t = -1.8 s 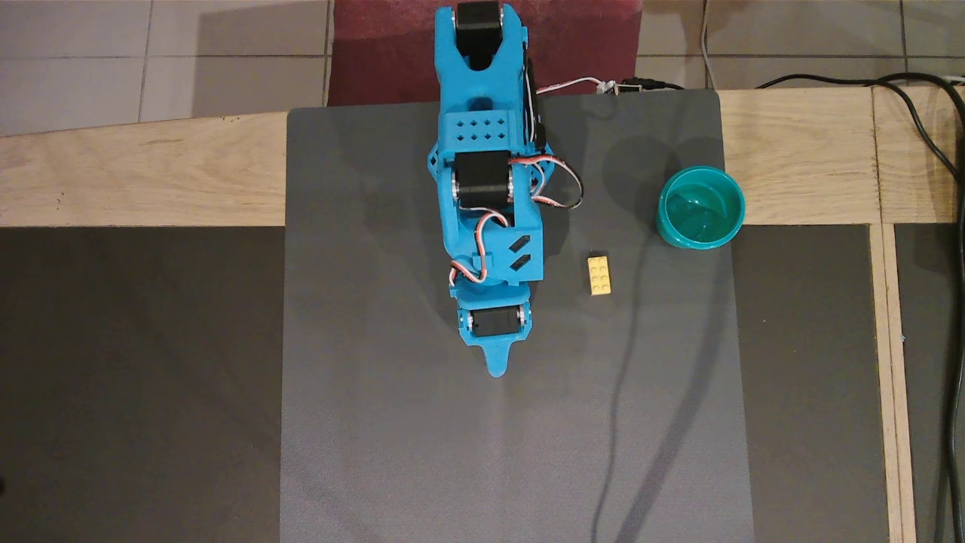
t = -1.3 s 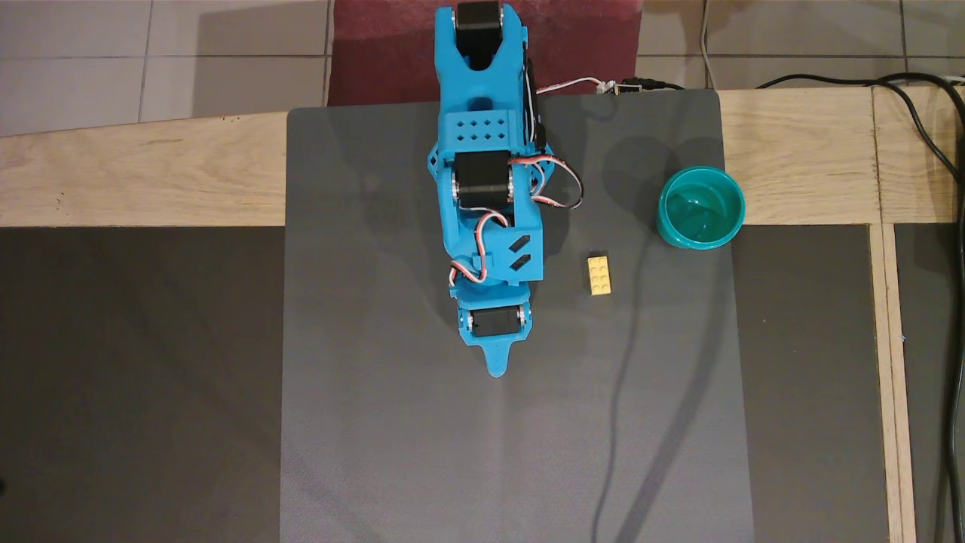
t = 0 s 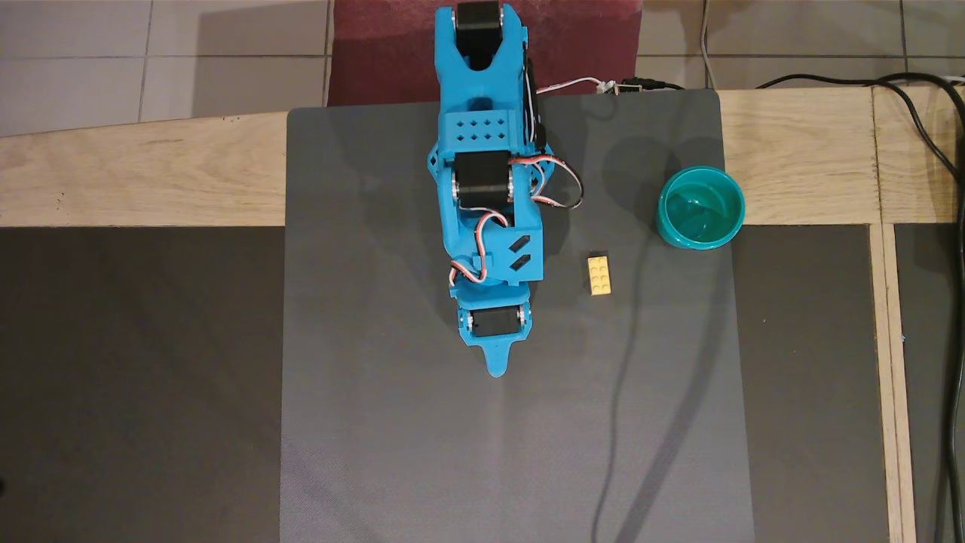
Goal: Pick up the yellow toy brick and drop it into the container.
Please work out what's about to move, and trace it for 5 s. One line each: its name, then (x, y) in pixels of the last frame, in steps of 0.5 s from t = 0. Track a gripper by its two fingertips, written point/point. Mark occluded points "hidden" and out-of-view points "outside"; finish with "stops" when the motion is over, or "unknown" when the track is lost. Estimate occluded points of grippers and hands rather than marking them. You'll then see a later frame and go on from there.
blue robot gripper: (496, 373)/(496, 363) (498, 377)/(496, 371) (500, 381)/(496, 379) (547, 360)/(540, 362) (594, 322)/(585, 325) (629, 261)/(603, 266) (632, 247)/(597, 255) (627, 247)/(585, 256) (618, 256)/(578, 265) (609, 265)/(571, 274) (600, 275)/(574, 281)

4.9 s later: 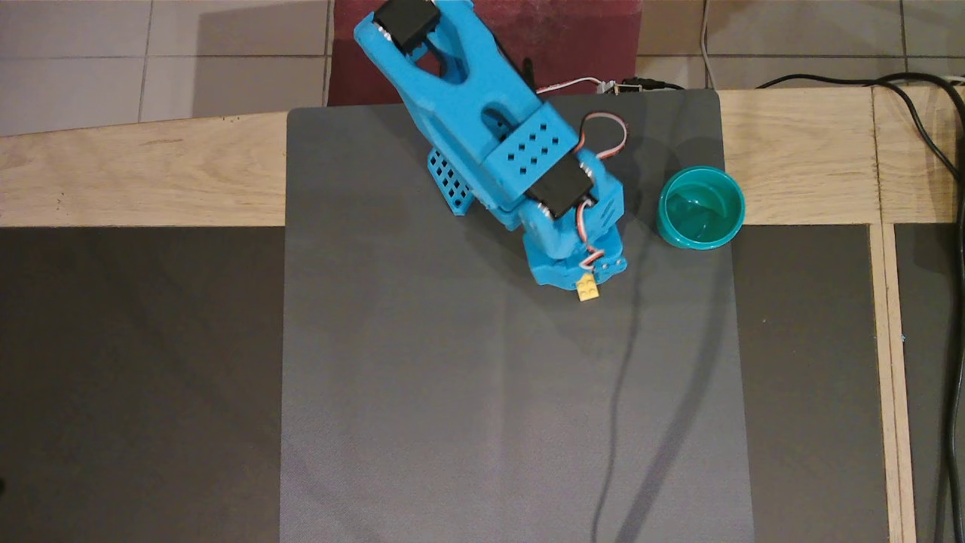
yellow toy brick: (585, 281) (600, 297) (657, 240) (689, 202) (709, 181) (710, 186) (701, 201) (693, 217) (688, 226) stops
blue robot gripper: (597, 271)/(571, 278) (612, 288)/(585, 296) (671, 225)/(641, 243) (701, 187)/(671, 205) (721, 165)/(691, 184) (708, 182)/(680, 199) (627, 258)/(610, 265) (547, 333)/(541, 331) (492, 374)/(492, 367) (482, 369)/(482, 361) (483, 368)/(483, 360)

